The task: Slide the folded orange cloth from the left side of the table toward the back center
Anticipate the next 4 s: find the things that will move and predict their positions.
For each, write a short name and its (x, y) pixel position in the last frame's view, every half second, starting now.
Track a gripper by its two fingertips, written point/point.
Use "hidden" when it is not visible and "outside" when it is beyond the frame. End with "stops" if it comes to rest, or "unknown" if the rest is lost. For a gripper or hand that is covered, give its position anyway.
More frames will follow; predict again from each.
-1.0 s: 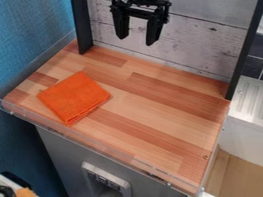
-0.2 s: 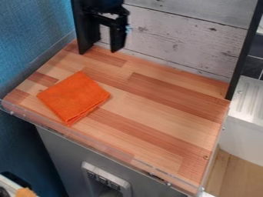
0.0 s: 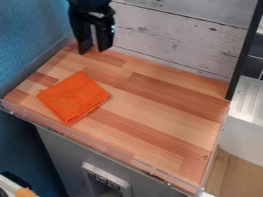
folded orange cloth: (74, 97) (74, 97) (74, 97) (74, 97) (74, 97) (75, 96) (87, 88) (99, 82) (111, 78)
black robot gripper: (81, 42)/(102, 51) (63, 42)/(79, 51) (58, 50)/(66, 55) (64, 72)/(68, 74) (68, 89)/(71, 90) (72, 96)/(74, 97) (84, 88)/(87, 89) (96, 81)/(99, 82) (107, 76)/(111, 77)

